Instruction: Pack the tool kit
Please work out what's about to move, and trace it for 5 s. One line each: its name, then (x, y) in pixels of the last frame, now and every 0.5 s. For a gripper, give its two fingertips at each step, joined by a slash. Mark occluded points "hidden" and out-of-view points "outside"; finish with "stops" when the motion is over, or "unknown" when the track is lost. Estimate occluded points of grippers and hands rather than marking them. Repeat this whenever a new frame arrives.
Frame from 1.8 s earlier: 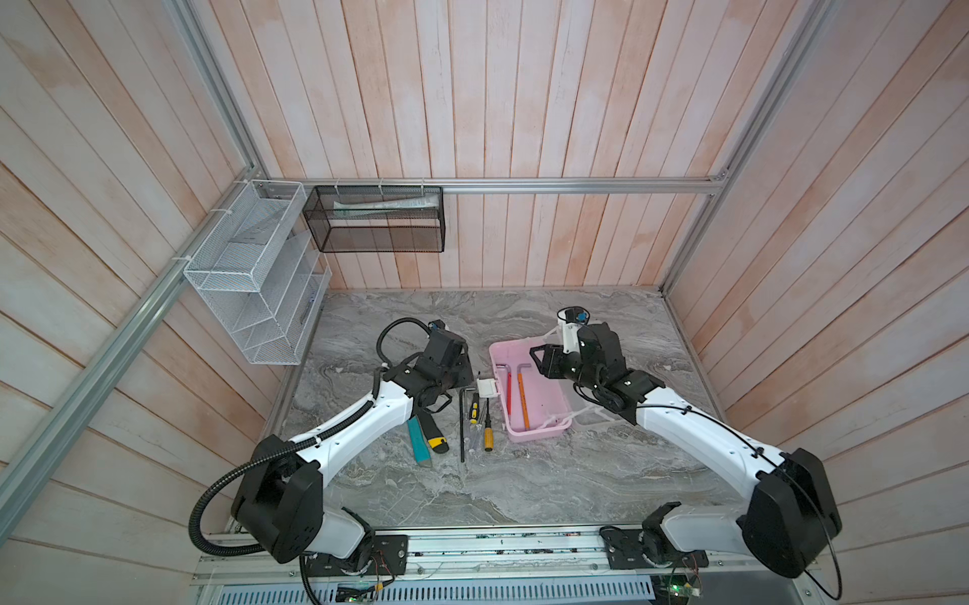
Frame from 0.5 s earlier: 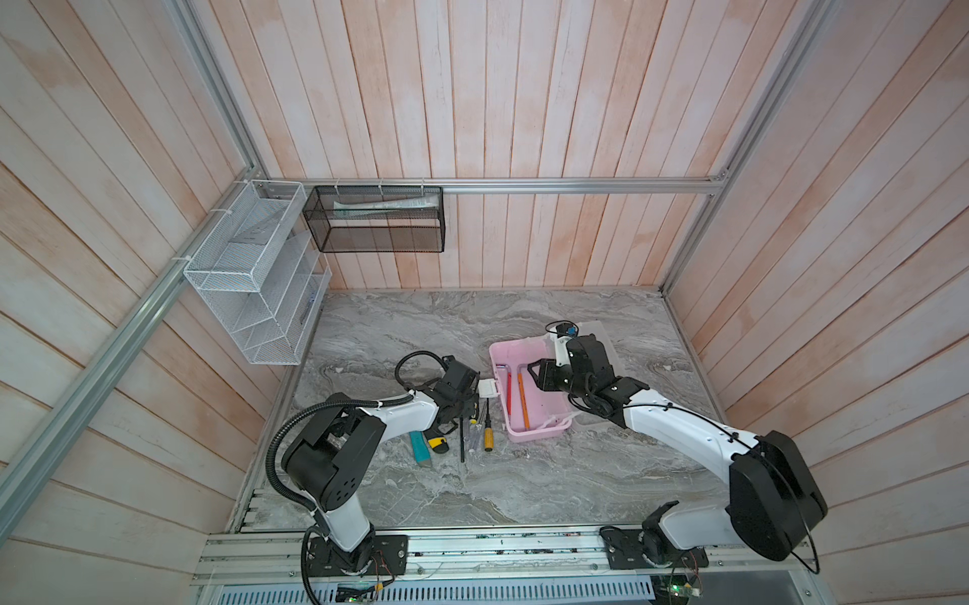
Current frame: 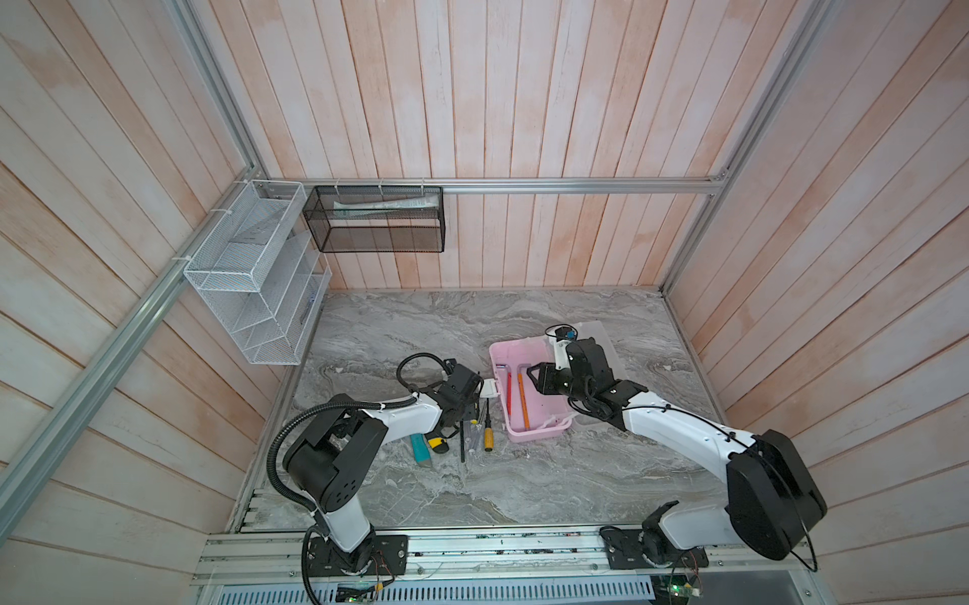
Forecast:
black hex key: (462, 423) (463, 423) (458, 421) (473, 386) (516, 377) (517, 386) stops
robot's left gripper: (456, 406)/(463, 405) (457, 407)/(461, 406) (454, 404)/(456, 404) (457, 371)/(459, 371) (513, 358)/(515, 358) (513, 368)/(514, 368) (513, 372)/(514, 372) (510, 369)/(516, 368) (491, 364)/(507, 362) (441, 404)/(462, 399) (424, 403)/(446, 396)
robot's right gripper: (527, 371)/(539, 371) (528, 379)/(539, 379) (526, 380)/(537, 381) (529, 373)/(538, 375) (550, 354)/(559, 357) (554, 364)/(563, 367) (555, 367)/(564, 370) (555, 367)/(564, 370) (548, 357)/(561, 358) (510, 382)/(530, 376) (503, 382)/(523, 376)

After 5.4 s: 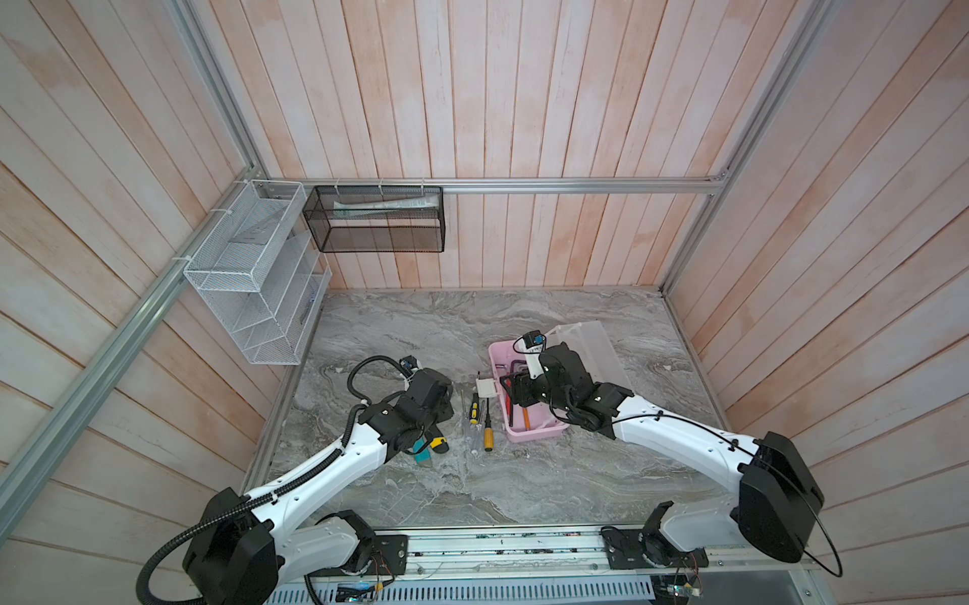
black and yellow utility knife: (431, 430) (431, 430) (431, 430) (431, 430) (431, 430) (434, 428) (439, 425) (439, 423) (449, 405) (489, 376) (539, 361)
robot's left gripper: (424, 404)/(445, 397) (422, 408)/(444, 401) (416, 428)/(437, 420) (421, 433)/(440, 426) (424, 432)/(441, 426) (430, 427)/(445, 423) (433, 423)/(448, 420) (435, 421)/(447, 419) (438, 407)/(451, 405) (483, 375)/(496, 372) (536, 353)/(548, 351)
robot's right gripper: (501, 379)/(521, 373) (501, 378)/(521, 371) (500, 378)/(520, 372) (501, 380)/(520, 374) (506, 382)/(525, 377) (510, 387)/(528, 383) (512, 387)/(530, 384) (513, 387)/(531, 384) (516, 382)/(533, 380) (547, 356)/(564, 356) (558, 352)/(575, 353)

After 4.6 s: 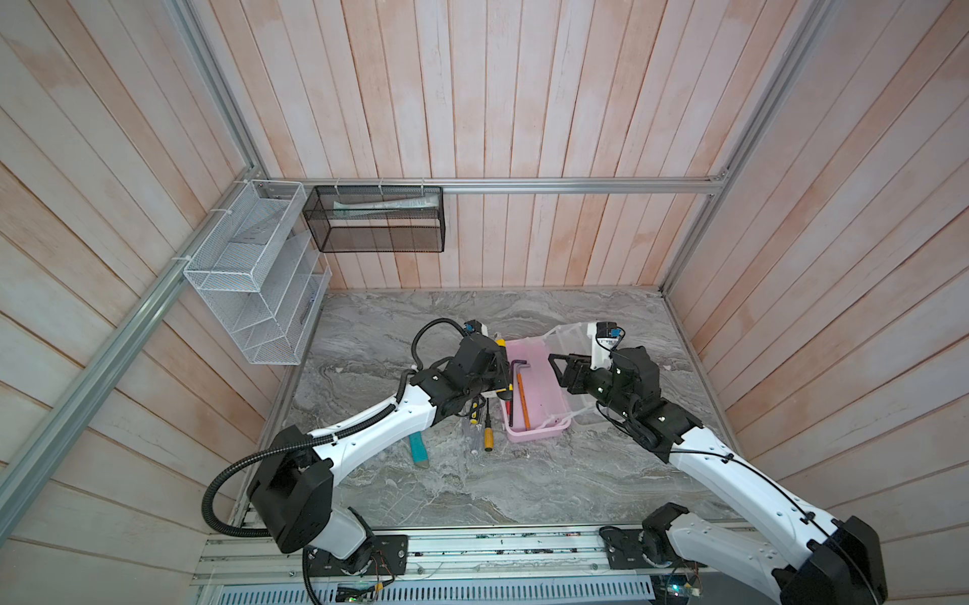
black and yellow utility knife: (501, 369) (548, 358) (551, 369) (558, 371) (560, 371) (560, 371) hidden hidden hidden hidden hidden
robot's left gripper: (495, 368)/(508, 366) (543, 358)/(555, 356) (550, 367)/(561, 364) (551, 363)/(565, 359) (515, 365)/(535, 362) (449, 396)/(480, 390) (406, 425)/(437, 414) (405, 442)/(428, 433) (407, 440)/(425, 433) (411, 440)/(425, 434) (414, 438)/(424, 434)
robot's right gripper: (550, 356)/(567, 356) (559, 353)/(576, 353) (562, 358)/(579, 360) (559, 361)/(576, 363) (553, 364)/(569, 365) (521, 378)/(539, 374) (514, 386)/(533, 382) stops

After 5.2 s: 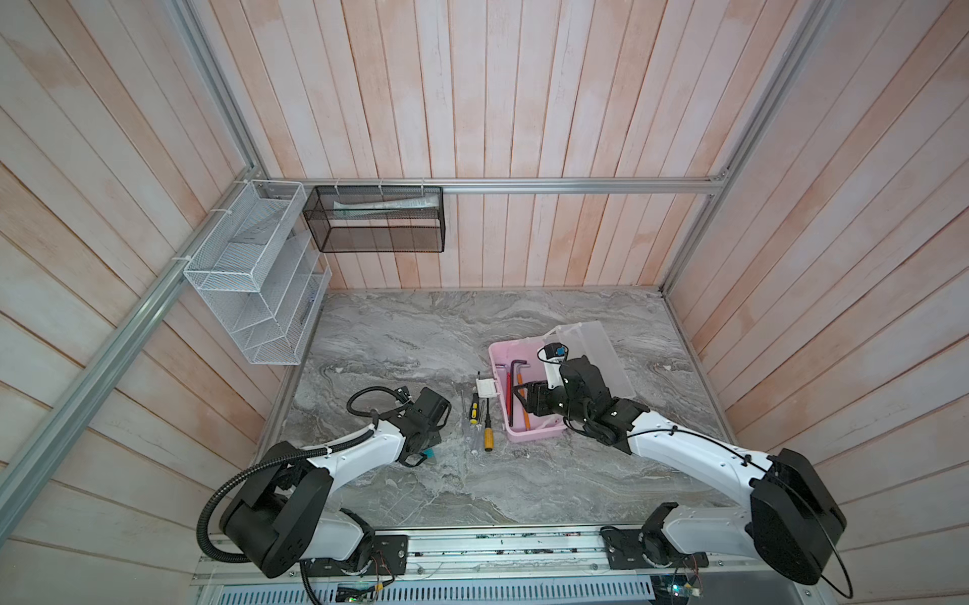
teal utility knife: (424, 434) (427, 428) (458, 405) (490, 381) (553, 366) (548, 374) stops
robot's left gripper: (414, 438)/(424, 434) (421, 432)/(430, 428) (435, 412)/(445, 408) (476, 386)/(486, 383) (547, 366)/(556, 365) (546, 370)/(558, 367) (541, 371)/(554, 367) (521, 364)/(541, 361) (471, 381)/(493, 379) (451, 411)/(468, 409) (459, 420)/(473, 419)
robot's right gripper: (514, 389)/(532, 386) (516, 387)/(533, 385) (519, 381)/(536, 381) (547, 357)/(563, 359) (569, 347)/(585, 349) (572, 353)/(588, 356) (569, 360)/(585, 362) (558, 364)/(575, 364) (543, 370)/(561, 368) (540, 370)/(557, 370) (542, 376)/(558, 376)

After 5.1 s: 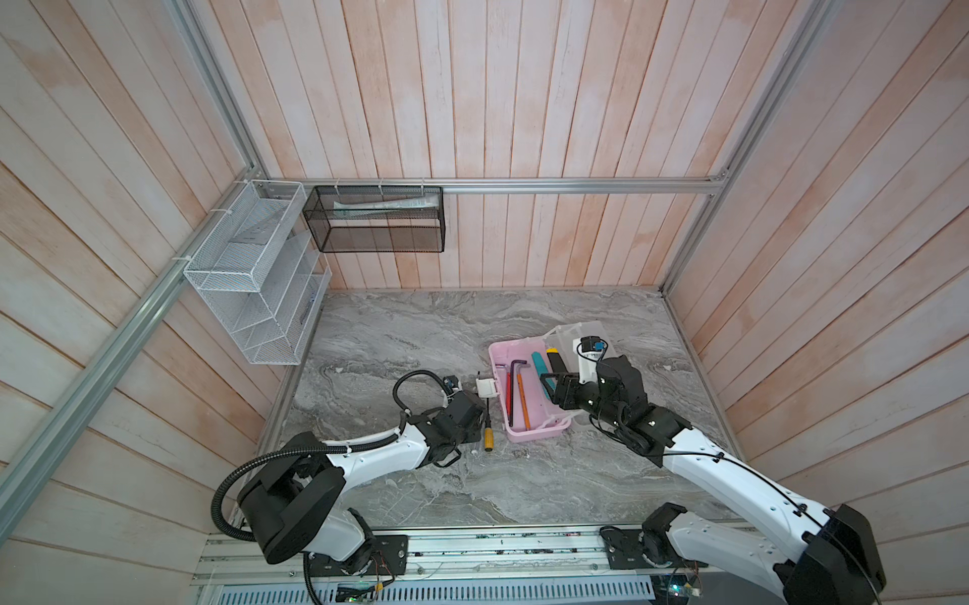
robot's left gripper: (460, 422)/(474, 420) (460, 428)/(471, 427) (459, 425)/(469, 424) (460, 423)/(466, 422) (459, 423)/(465, 422) (456, 408)/(462, 407) (525, 363)/(530, 361) (582, 368)/(587, 366) (586, 368)/(590, 366) (581, 369)/(592, 363) (564, 354)/(584, 348)
robot's right gripper: (542, 376)/(558, 376) (541, 375)/(558, 375) (541, 378)/(558, 378) (539, 378)/(555, 378) (539, 379)/(555, 379) (550, 368)/(566, 370) (596, 354)/(611, 360) (611, 356)/(627, 363) (612, 358)/(628, 365) (607, 359)/(623, 366) (593, 348)/(612, 354)

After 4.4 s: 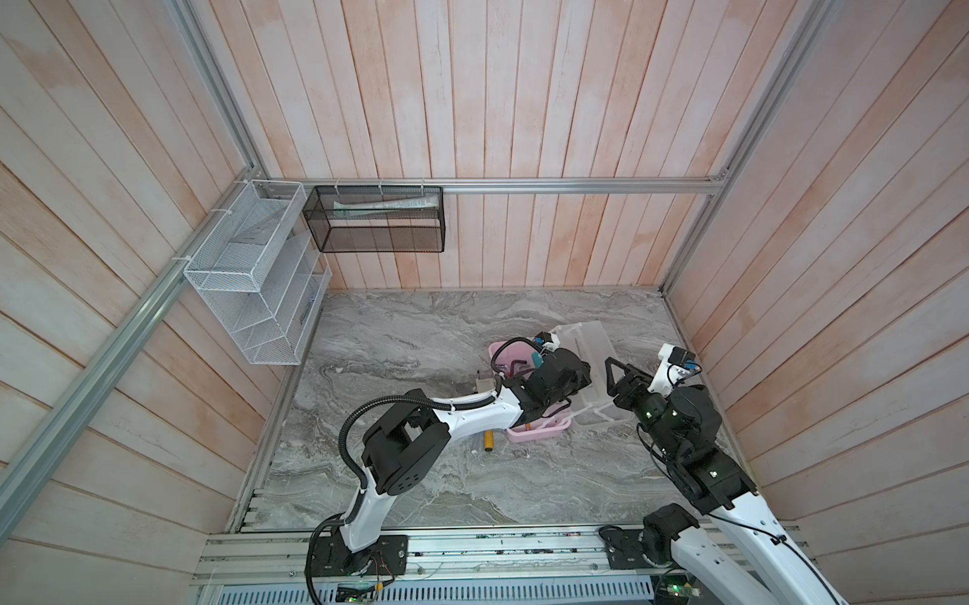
robot's left gripper: (582, 369)/(589, 365) (572, 361)/(589, 356) (491, 361)/(515, 357) (452, 398)/(473, 394) (460, 406)/(478, 404) (464, 408)/(481, 406) (465, 406)/(481, 405) (469, 405)/(479, 404) (466, 405)/(474, 405) (457, 403)/(465, 402) (452, 387)/(460, 385)
robot's right gripper: (609, 359)/(625, 365) (600, 349)/(618, 355) (571, 357)/(592, 360) (557, 357)/(578, 358) (561, 358)/(582, 359) (562, 363)/(582, 365) (563, 362)/(582, 364) (563, 364)/(582, 366) (561, 365)/(579, 366) (557, 363)/(574, 365) (570, 354)/(588, 357)

